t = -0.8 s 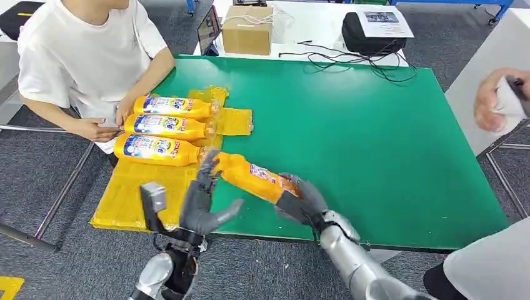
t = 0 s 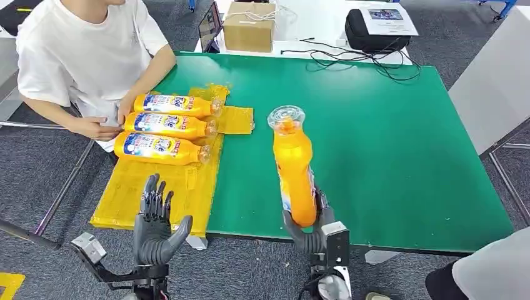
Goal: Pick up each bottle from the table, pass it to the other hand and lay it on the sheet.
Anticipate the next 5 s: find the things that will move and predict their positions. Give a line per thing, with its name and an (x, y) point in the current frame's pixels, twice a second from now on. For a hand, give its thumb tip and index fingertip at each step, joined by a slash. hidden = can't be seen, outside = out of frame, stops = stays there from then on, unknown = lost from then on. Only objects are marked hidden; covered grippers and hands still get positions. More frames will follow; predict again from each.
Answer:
orange detergent bottle: (295, 170) (222, 210) (208, 214) (212, 214) (205, 202) (194, 188) (190, 181) (188, 176) stops
left robot hand: (189, 218)/(171, 192) (219, 232)/(205, 189) (226, 230)/(214, 184) (228, 228)/(214, 185) (224, 216)/(206, 180) (211, 201)/(198, 169) (197, 194)/(202, 160) (199, 188)/(203, 158) (201, 183)/(202, 149) (214, 179)/(196, 133) (221, 177)/(192, 123)
right robot hand: (286, 212)/(313, 184) (237, 245)/(249, 205) (225, 251)/(234, 208) (222, 256)/(238, 204) (254, 235)/(277, 186) (319, 201)/(340, 169) (377, 179)/(395, 164) (362, 178)/(378, 163) (359, 180)/(375, 165) (369, 188)/(383, 172) (374, 193)/(388, 177)
left hand of person in white T-shirt: (107, 119)/(121, 128) (106, 119)/(121, 128) (108, 119)/(122, 128) (104, 116)/(119, 126) (98, 111)/(114, 123) (93, 108)/(110, 122) (92, 108)/(107, 124) (96, 108)/(108, 124) (116, 97)/(118, 111) (159, 50)/(164, 68) (185, 22)/(191, 42)
right hand of person in white T-shirt: (119, 106)/(120, 124) (118, 106)/(119, 124) (118, 107)/(119, 124) (116, 108)/(116, 125) (112, 109)/(110, 123) (108, 108)/(104, 121) (107, 108)/(101, 121) (108, 109)/(103, 123) (113, 109)/(110, 125) (118, 109)/(117, 126) (122, 109)/(121, 126)
bystander's hand with red bracelet: outside outside outside outside outside outside (459, 189)/(416, 198) (444, 186)/(407, 194) (499, 162)/(470, 172) outside outside

